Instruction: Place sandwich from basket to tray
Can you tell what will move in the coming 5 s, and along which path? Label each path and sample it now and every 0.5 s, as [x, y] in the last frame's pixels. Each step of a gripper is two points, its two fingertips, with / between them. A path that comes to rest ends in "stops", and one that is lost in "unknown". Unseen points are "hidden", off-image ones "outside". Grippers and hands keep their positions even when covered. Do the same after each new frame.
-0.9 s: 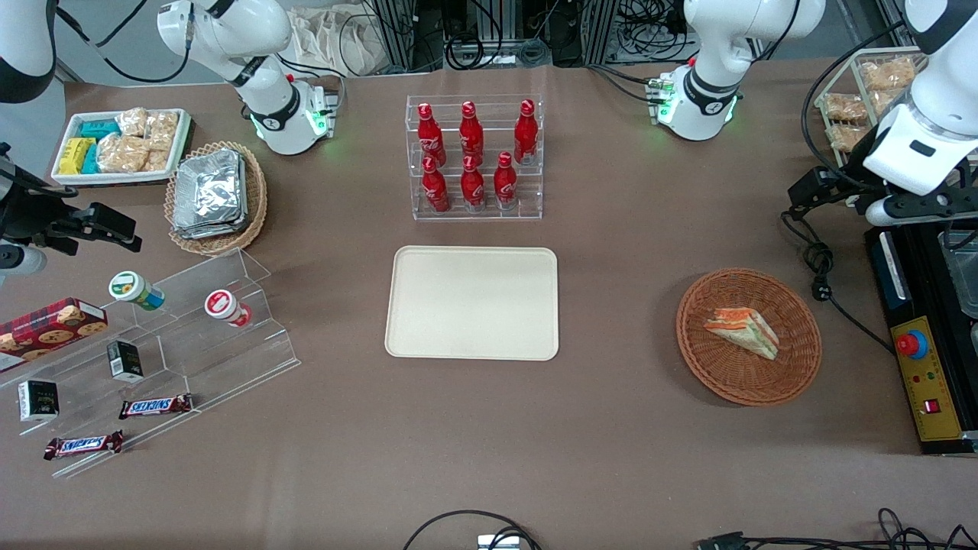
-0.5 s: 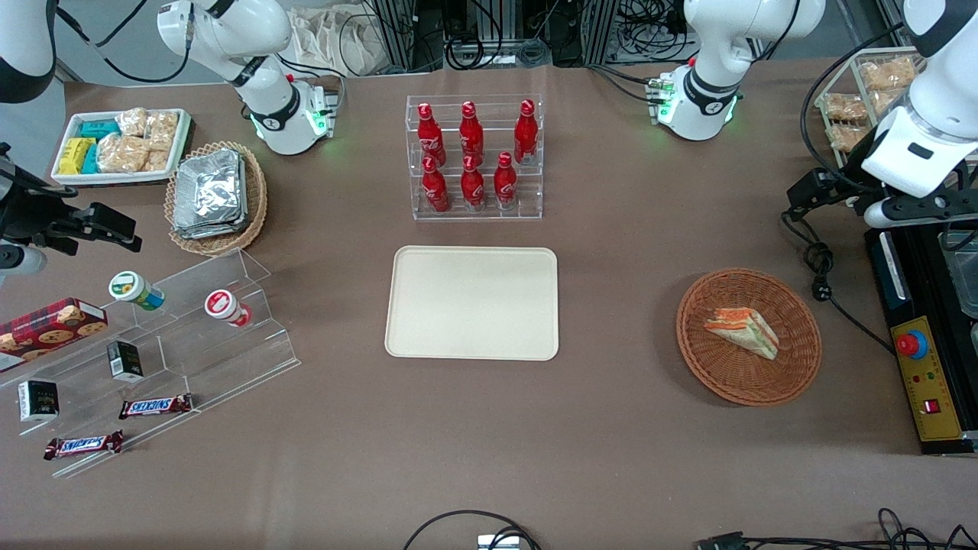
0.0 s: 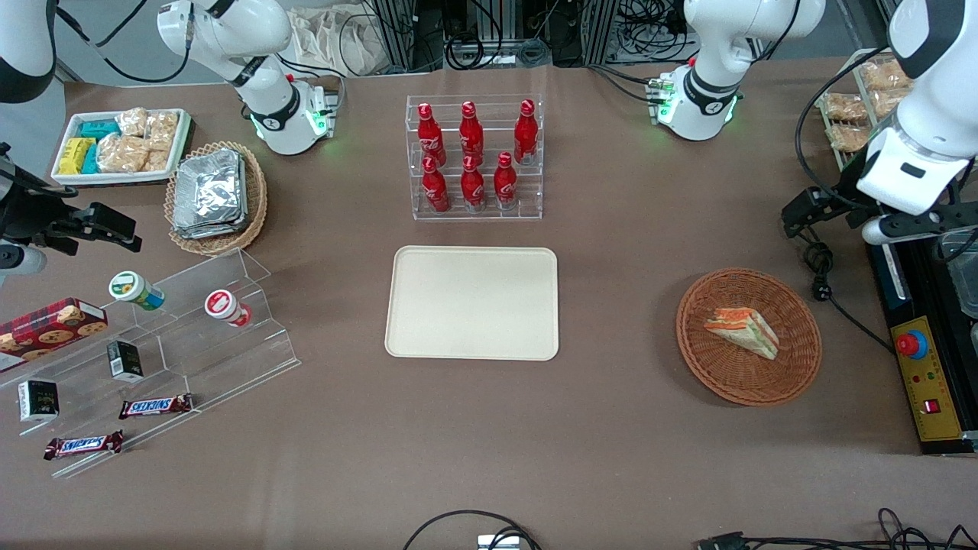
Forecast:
wrapped triangular sandwich: [743, 330] [743, 330] [743, 330] [743, 330] [744, 329] [752, 327] [765, 312] [702, 279] [602, 275] [566, 296] [532, 315]
gripper: [790, 233]/[847, 223] [772, 284]/[809, 252] [763, 331]/[790, 298] [744, 337]/[767, 304] [741, 331]/[755, 312] [750, 323]/[757, 317] [781, 304]/[789, 302] [708, 255]/[717, 256] [595, 245]/[604, 246] [534, 272]/[541, 273] [526, 294]/[533, 295]

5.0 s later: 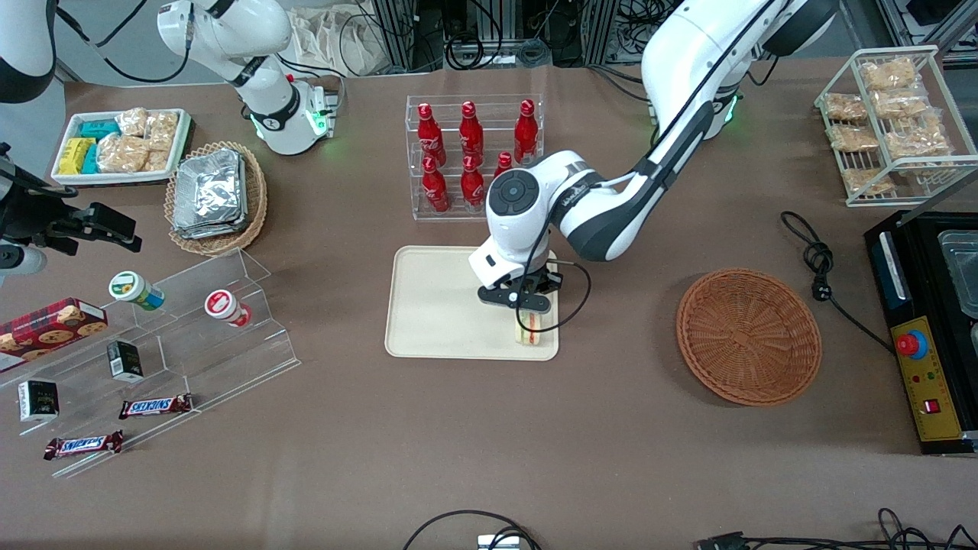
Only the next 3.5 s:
gripper: [527, 293]/[533, 295] [523, 299]/[529, 300] [524, 298]/[529, 299] [512, 301]/[543, 305] [510, 305]/[554, 308] [551, 325]/[599, 327] [669, 311]/[723, 311] [783, 263]/[842, 258]

